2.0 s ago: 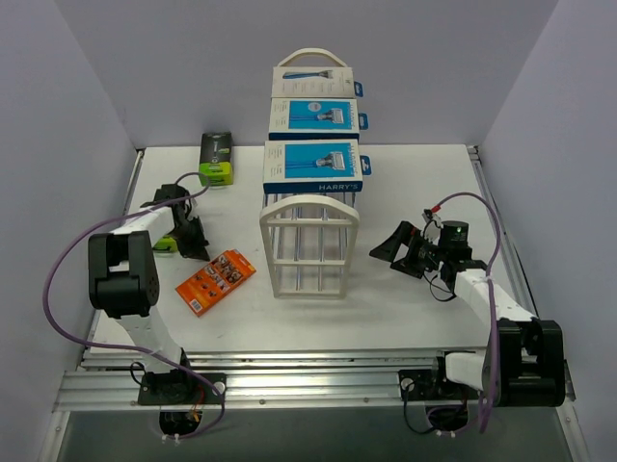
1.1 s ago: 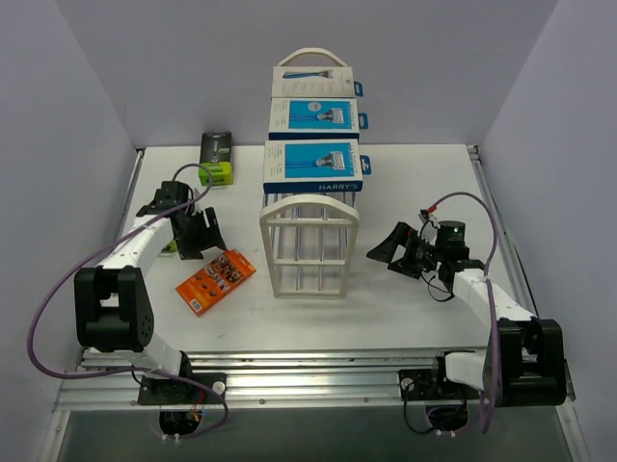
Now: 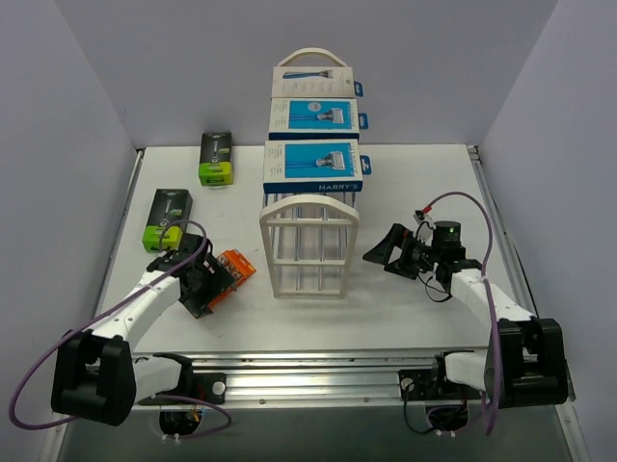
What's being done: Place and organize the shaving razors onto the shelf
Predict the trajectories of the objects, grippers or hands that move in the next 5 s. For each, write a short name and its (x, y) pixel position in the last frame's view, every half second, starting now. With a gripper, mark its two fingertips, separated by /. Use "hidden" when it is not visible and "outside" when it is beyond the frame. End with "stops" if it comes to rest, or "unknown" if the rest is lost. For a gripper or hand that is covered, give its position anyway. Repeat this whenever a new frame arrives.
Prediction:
orange Gillette razor box: (216, 282) (216, 277) (214, 260) (213, 255) (213, 255) (213, 255) (213, 246) (214, 238) stops
robot's left gripper: (211, 311)/(233, 290) (209, 306)/(230, 284) (212, 283)/(233, 264) (209, 275)/(231, 257) (185, 285)/(206, 262) (172, 294)/(188, 269) (183, 279)/(192, 261) (192, 259)/(193, 257) (195, 262)/(195, 262) (195, 271)/(195, 271) (189, 253)/(204, 235)

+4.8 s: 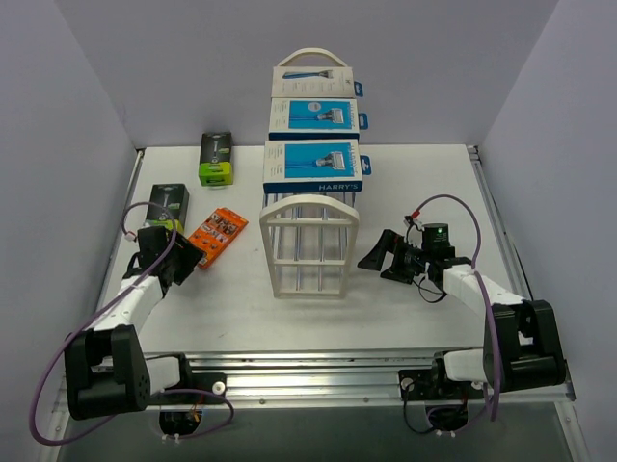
orange Gillette razor box: (213, 238) (213, 238) (213, 238) (213, 238) (218, 242) (231, 261) (241, 283) (247, 294) (255, 301) (266, 307) (272, 308)
robot's left gripper: (191, 268)/(204, 253) (188, 218)/(206, 202) (201, 229)/(220, 216) (196, 226)/(216, 214) (199, 228)/(218, 216) (216, 252)/(235, 239) (226, 276)/(243, 261) (229, 292)/(247, 277) (235, 306)/(253, 292) (246, 317)/(264, 304) (254, 321)/(273, 309)
robot's right gripper: (358, 264)/(380, 274) (358, 264)/(380, 274) (358, 264)/(380, 273) (357, 264)/(379, 273) (363, 268)/(386, 276) (368, 276)/(392, 285) (367, 283)/(388, 290) (360, 289)/(380, 293) (348, 302)/(366, 303) (318, 321)/(339, 320) (308, 318)/(331, 321)

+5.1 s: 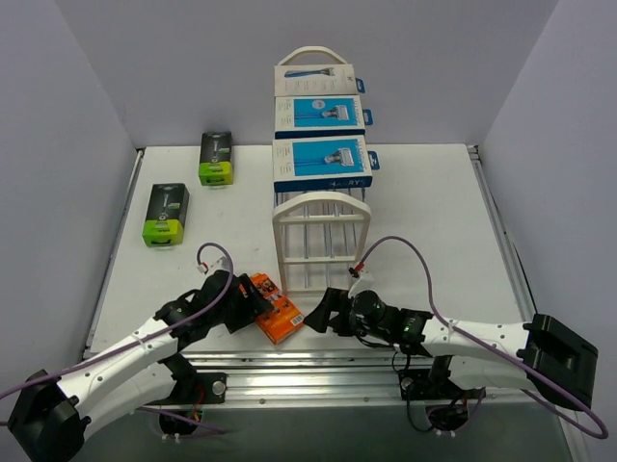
orange Gillette razor box: (273, 308) (274, 308) (277, 303) (283, 300) (281, 306) (280, 307) (279, 305) (279, 305) (280, 308) (284, 314) (287, 322)
robot's left gripper: (254, 318)/(272, 306) (256, 316)/(274, 305) (264, 306)/(282, 295) (268, 304)/(286, 293) (273, 296)/(291, 285) (263, 291)/(283, 280) (236, 283)/(257, 268) (248, 274)/(268, 262) (253, 277)/(272, 266) (254, 286)/(271, 277) (261, 299)/(277, 291)
robot's right gripper: (304, 321)/(328, 322) (292, 323)/(315, 327) (289, 321)/(311, 328) (286, 331)/(308, 338) (291, 321)/(307, 334) (286, 324)/(300, 340) (295, 322)/(311, 339) (291, 331)/(309, 347) (287, 341)/(306, 359) (290, 338)/(308, 357) (294, 338)/(310, 355)

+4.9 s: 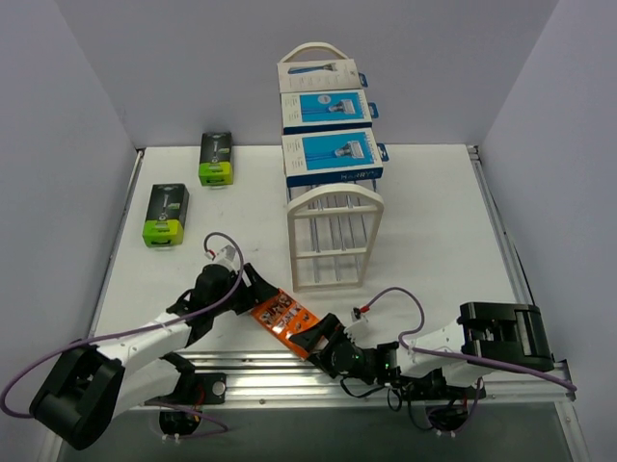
orange Gillette razor box: (287, 322) (288, 322) (289, 322) (288, 321) (290, 317) (296, 311) (289, 297) (280, 286) (277, 288) stops
robot's left gripper: (261, 298)/(278, 290) (258, 303)/(273, 296) (258, 305)/(274, 297) (255, 305)/(271, 297) (247, 301)/(266, 291) (233, 287)/(259, 282) (232, 271)/(262, 276) (249, 282)/(279, 304) (263, 292)/(288, 322) (271, 298)/(294, 328) (270, 300)/(281, 312)
robot's right gripper: (291, 338)/(308, 356) (297, 337)/(311, 351) (294, 340)/(305, 352) (297, 340)/(302, 346) (301, 335)/(305, 339) (309, 328)/(313, 332) (300, 307)/(304, 311) (294, 295)/(300, 298) stops

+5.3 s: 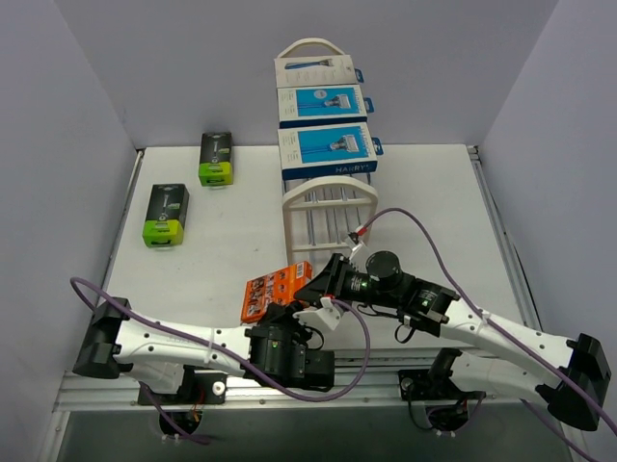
orange Gillette razor box: (277, 292) (277, 289) (271, 290) (266, 295) (266, 293) (265, 291) (266, 291) (268, 292) (277, 297) (295, 297) (288, 293)
robot's left gripper: (274, 305)/(278, 310) (278, 306)/(285, 311) (271, 306)/(279, 309) (262, 303)/(268, 304) (254, 298)/(259, 298) (259, 302)/(263, 301) (257, 301)/(260, 300) (257, 303)/(259, 301) (241, 315)/(253, 308) (216, 311)/(227, 303) (204, 305)/(215, 297)
robot's right gripper: (295, 295)/(301, 300) (302, 288)/(318, 301) (322, 278)/(336, 293) (315, 297)/(323, 311) (302, 310)/(311, 325) (291, 311)/(300, 324) (292, 307)/(295, 314) (296, 308)/(298, 312) (308, 306)/(309, 309) (326, 305)/(329, 308) (323, 295)/(327, 296)

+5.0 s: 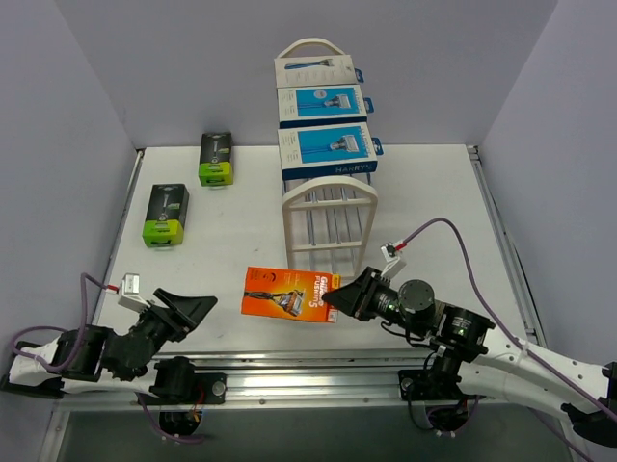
orange Gillette razor box: (290, 295) (252, 264) (298, 174) (364, 96) (476, 96) (465, 155) (437, 166) (409, 175) (394, 172) (375, 173) (348, 180)
robot's left gripper: (204, 305)/(215, 297) (194, 297)/(205, 290) (192, 292)/(205, 287) (197, 279)/(217, 279) (205, 269)/(235, 274) (220, 242)/(256, 244) (215, 211)/(249, 208) (224, 181)/(251, 173) (232, 180)/(256, 173) stops
robot's right gripper: (323, 295)/(327, 296) (292, 260)/(295, 260) (322, 191)/(324, 191) (403, 118)/(403, 121) (501, 130)/(498, 134) (486, 180)/(485, 185) (451, 194)/(451, 199) (435, 183)/(436, 187) (426, 179)/(427, 183) (399, 172)/(401, 176) (375, 178)/(377, 180)

